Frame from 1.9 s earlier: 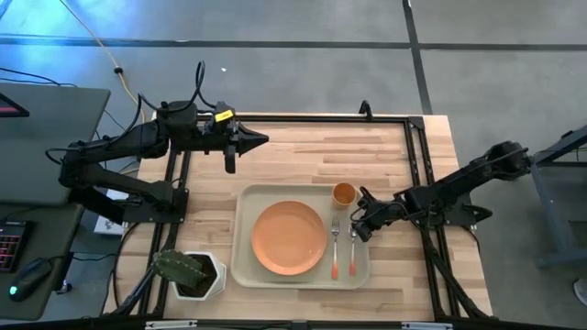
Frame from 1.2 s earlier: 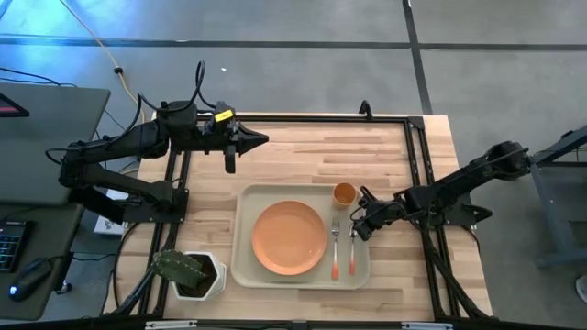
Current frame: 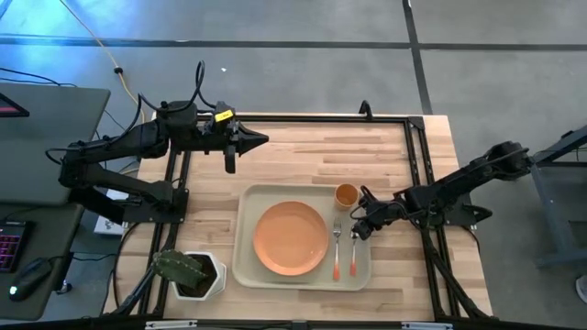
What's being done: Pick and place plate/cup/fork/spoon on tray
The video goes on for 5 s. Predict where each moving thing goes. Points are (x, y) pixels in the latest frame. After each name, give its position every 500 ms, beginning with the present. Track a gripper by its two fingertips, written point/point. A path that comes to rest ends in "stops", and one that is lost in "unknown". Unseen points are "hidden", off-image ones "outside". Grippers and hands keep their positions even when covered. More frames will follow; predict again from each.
robot's left gripper: (269, 139)/(269, 139) (269, 139)/(269, 139) (269, 139)/(269, 139) (269, 138)/(269, 138) (269, 138)/(269, 138) (269, 132)/(269, 132) (270, 141)/(270, 141) (243, 153)/(243, 153) (227, 170)/(227, 170) (215, 174)/(215, 174) (221, 179)/(221, 179)
robot's right gripper: (352, 230)/(357, 227) (354, 222)/(358, 219) (351, 183)/(354, 177) (355, 170)/(358, 161) (355, 171)/(357, 163) (355, 174)/(357, 166) (355, 176)/(357, 168) stops

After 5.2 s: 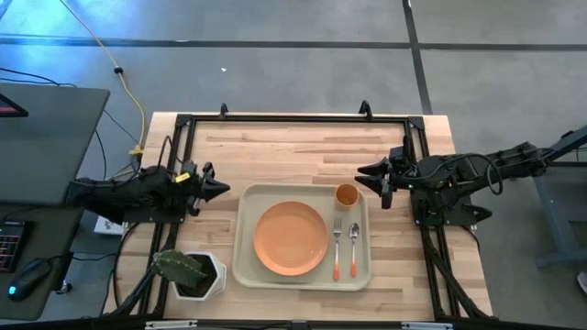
robot's right gripper: (356, 178)/(358, 171) (356, 178)/(358, 171) (363, 188)/(363, 185) (389, 201)/(389, 201) (381, 200)/(381, 200) (373, 202)/(373, 202) stops

